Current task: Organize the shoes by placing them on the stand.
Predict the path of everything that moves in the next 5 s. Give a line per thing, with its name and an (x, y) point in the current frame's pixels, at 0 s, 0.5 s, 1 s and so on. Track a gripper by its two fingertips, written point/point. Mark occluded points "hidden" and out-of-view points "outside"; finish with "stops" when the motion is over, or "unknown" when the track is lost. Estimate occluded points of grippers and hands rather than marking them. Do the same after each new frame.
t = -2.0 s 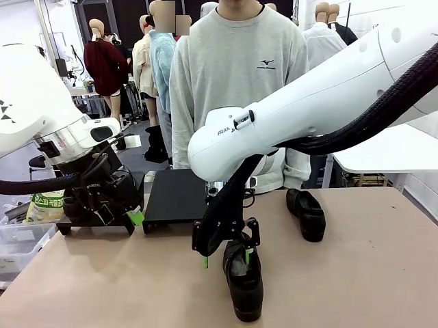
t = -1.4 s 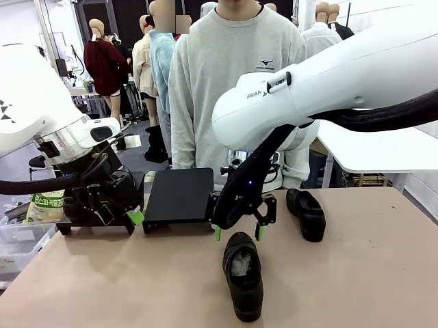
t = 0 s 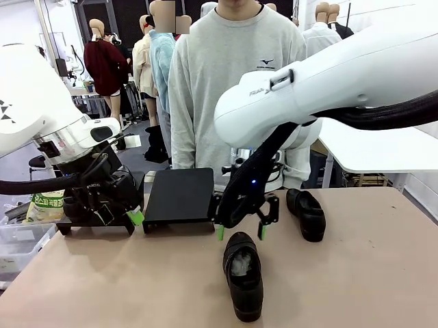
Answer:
black loafer with white stuffing: (243, 277) (243, 277) (243, 277) (243, 277) (243, 277) (243, 277) (243, 277) (242, 277) (242, 279) (247, 256) (197, 179)
robot's left gripper: (138, 223)/(111, 222) (160, 238)/(131, 235) (226, 268)/(182, 269) (238, 271)/(197, 270) (247, 261)/(209, 265) (242, 275)/(205, 277) (241, 285)/(213, 286) (230, 285)/(221, 285) (223, 288)/(222, 288) (233, 252)/(232, 252) (181, 190)/(179, 190)
robot's right gripper: (258, 239)/(221, 239) (380, 224)/(337, 224) (426, 233)/(379, 223) (420, 233)/(373, 225) stops

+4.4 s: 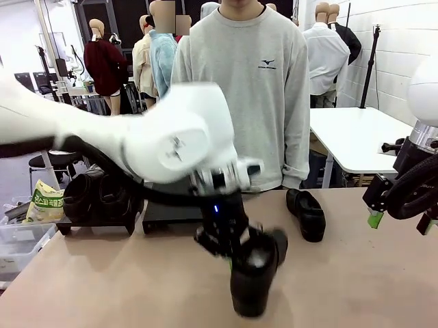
black loafer with white stuffing: (257, 272) (207, 195) (191, 177) (182, 170) (167, 176) (164, 180) (164, 184) stops
robot's left gripper: (237, 274)/(235, 274) (187, 190)/(185, 190) (174, 183)/(173, 183) (169, 181)/(167, 181) (151, 183)/(150, 183) (156, 190)/(155, 190) (154, 192)/(152, 192) (158, 190)/(147, 193) (163, 181)/(139, 185) (163, 179)/(135, 185) (163, 179)/(136, 184)

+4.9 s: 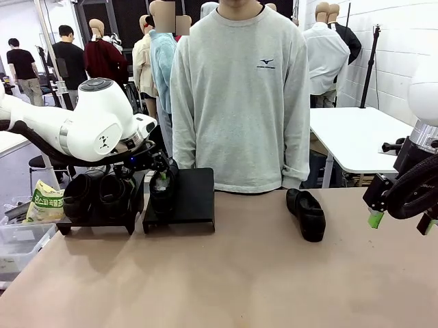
robot's left gripper: (163, 179)/(136, 184) (164, 166)/(136, 172) (176, 192)/(142, 199) (186, 222)/(151, 224) stops
robot's right gripper: (420, 232)/(374, 225) (420, 233)/(374, 225) (420, 233)/(374, 225) (420, 233)/(374, 225) (404, 220)/(361, 216) (332, 197)/(300, 196) (312, 201)/(283, 201) (306, 203)/(279, 204) (304, 210)/(277, 208) (293, 217)/(276, 214) (291, 218)/(288, 217)

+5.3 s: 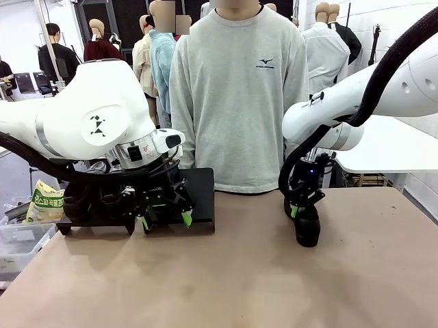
black leather shoe: (303, 219) (302, 230) (301, 241) (296, 251) (285, 261) (275, 271) (271, 275) stops
robot's left gripper: (187, 224)/(152, 227) (187, 224)/(152, 227) (187, 224)/(152, 227) (187, 224)/(152, 227) (187, 224)/(152, 227) (187, 224)/(152, 227) (187, 224)/(152, 227) (187, 224)/(152, 227) (187, 224)/(152, 227) (187, 224)/(152, 227) (217, 238)/(178, 242)
robot's right gripper: (295, 217)/(294, 217) (301, 218)/(300, 218) (303, 217)/(302, 217) (282, 253)/(281, 253) (269, 266)/(268, 266) (266, 269)/(255, 269) (276, 255)/(248, 256) (282, 252)/(248, 254) (282, 251)/(248, 253) (306, 221)/(273, 227) (382, 217)/(354, 226)

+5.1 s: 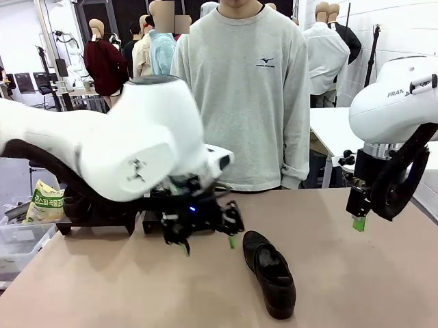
black leather shoe: (271, 275) (271, 275) (271, 275) (271, 275) (271, 275) (271, 275) (270, 276) (269, 272) (248, 232) (205, 179) (193, 178)
robot's left gripper: (228, 244)/(187, 250) (250, 249)/(210, 260) (274, 269)/(236, 280) (280, 274)/(243, 286) (276, 280)/(240, 289) (270, 285)/(243, 291) (262, 289)/(253, 291) (260, 290)/(258, 290) (247, 232)/(245, 233) (192, 195)/(191, 195) (183, 187)/(182, 187)
robot's right gripper: (386, 220)/(358, 228) (378, 215)/(351, 225) stops

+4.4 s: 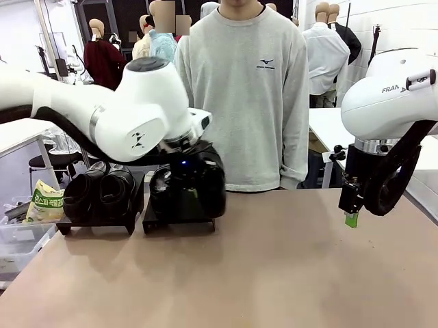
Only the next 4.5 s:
black leather shoe: (207, 179) (196, 178) (187, 178) (191, 179) (195, 181) (196, 184) (196, 188) stops
robot's left gripper: (198, 194)/(197, 195) (184, 188)/(183, 189) (178, 191)/(177, 191) (181, 193)/(180, 194) (182, 194)/(181, 194) (184, 196)/(182, 197) (190, 192)/(176, 193) (196, 181)/(170, 184) stops

